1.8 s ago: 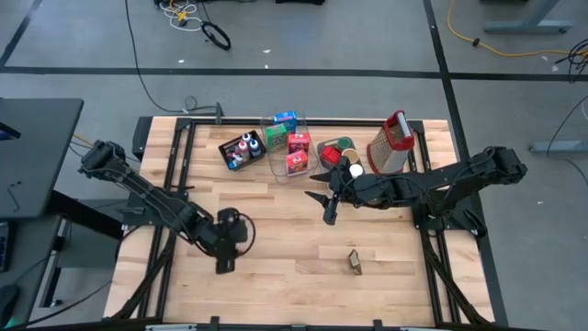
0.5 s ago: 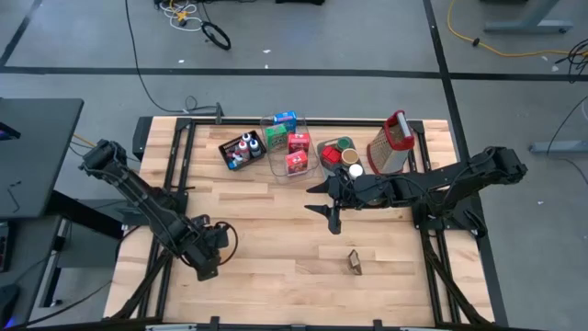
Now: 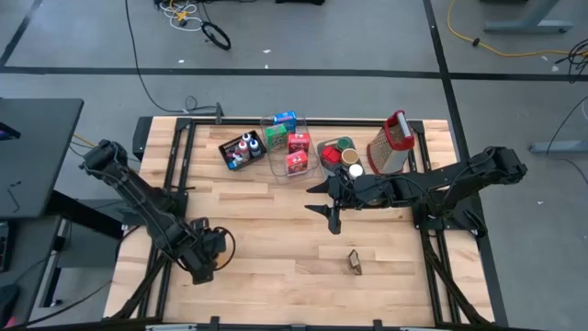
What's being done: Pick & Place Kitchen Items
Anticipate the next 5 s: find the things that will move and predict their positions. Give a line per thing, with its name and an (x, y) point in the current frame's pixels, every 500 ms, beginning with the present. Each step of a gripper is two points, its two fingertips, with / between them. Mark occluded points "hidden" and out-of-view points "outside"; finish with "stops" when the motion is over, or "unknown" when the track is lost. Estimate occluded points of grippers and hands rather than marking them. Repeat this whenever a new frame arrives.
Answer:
orange spice jar with black lid: (220, 258) (223, 256) (258, 227) (288, 203) (294, 197) (295, 193) (294, 192) (293, 191) (294, 189) (311, 179) (329, 168)
robot's left gripper: (212, 246)/(214, 264) (215, 245)/(216, 259) (249, 227)/(251, 241) (284, 195)/(285, 210) (290, 190)/(290, 205) (290, 185)/(291, 200) (288, 186)/(289, 200) (290, 186)/(291, 201) (289, 180)/(291, 198) (276, 157)/(282, 173) (254, 135)/(264, 152)
robot's right gripper: (305, 206)/(307, 191) (305, 206)/(307, 191) (304, 204)/(306, 188) (328, 205)/(332, 191) (308, 208)/(310, 193) (288, 205)/(291, 185) (291, 204)/(294, 185) (291, 198)/(294, 182) (294, 199)/(298, 185) (308, 190)/(314, 176) (325, 174)/(335, 164)

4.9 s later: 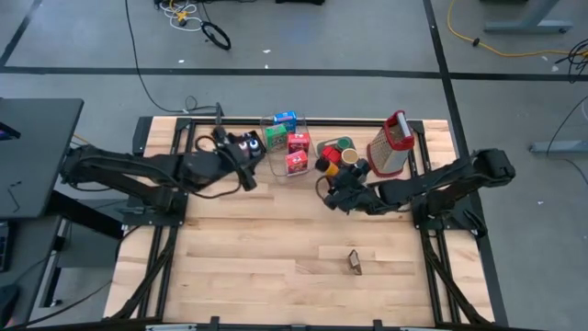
small rectangular spice tin: (355, 262) (355, 262) (355, 262) (355, 262) (355, 262) (355, 262) (355, 262) (346, 250) (334, 234) hidden hidden
robot's right gripper: (326, 177)/(336, 166) (327, 173)/(337, 164) (328, 172)/(340, 161) (320, 171)/(331, 158) (322, 222)/(327, 207) (359, 257)/(368, 246) (357, 262)/(365, 250) (356, 255)/(359, 252) (323, 207)/(324, 207) (319, 170)/(319, 170) (333, 152)/(333, 152)

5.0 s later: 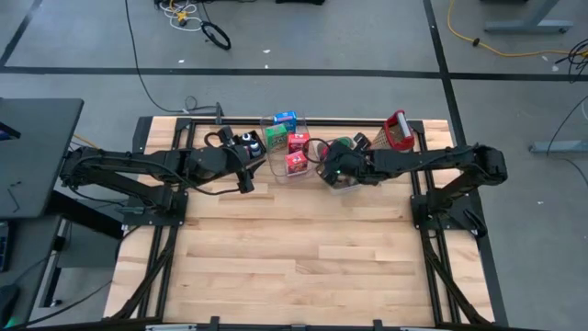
robot's right gripper: (333, 152)/(333, 152) (332, 149)/(332, 149) (330, 149)/(330, 149) (330, 145)/(330, 145) (331, 144)/(331, 144) (328, 145)/(330, 140) (318, 159)/(321, 150) (320, 163)/(320, 162) (324, 161)/(324, 161) (326, 159)/(326, 159) (320, 155)/(320, 154)

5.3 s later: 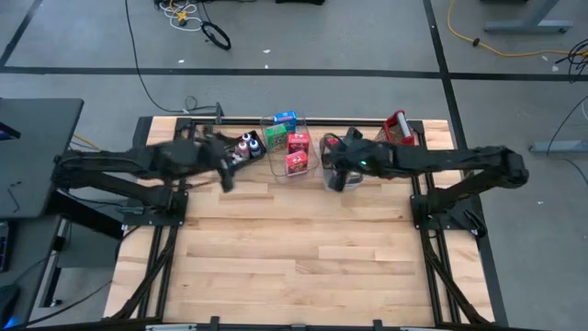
robot's left gripper: (248, 142)/(254, 160) (212, 144)/(215, 164) (216, 163)/(217, 182) (226, 175)/(227, 193) (230, 179)/(230, 197) stops
robot's right gripper: (322, 154)/(322, 154) (335, 183)/(335, 183) (357, 195)/(357, 194) (366, 199)/(366, 198) (368, 200)/(368, 198) (365, 201)/(365, 200) stops

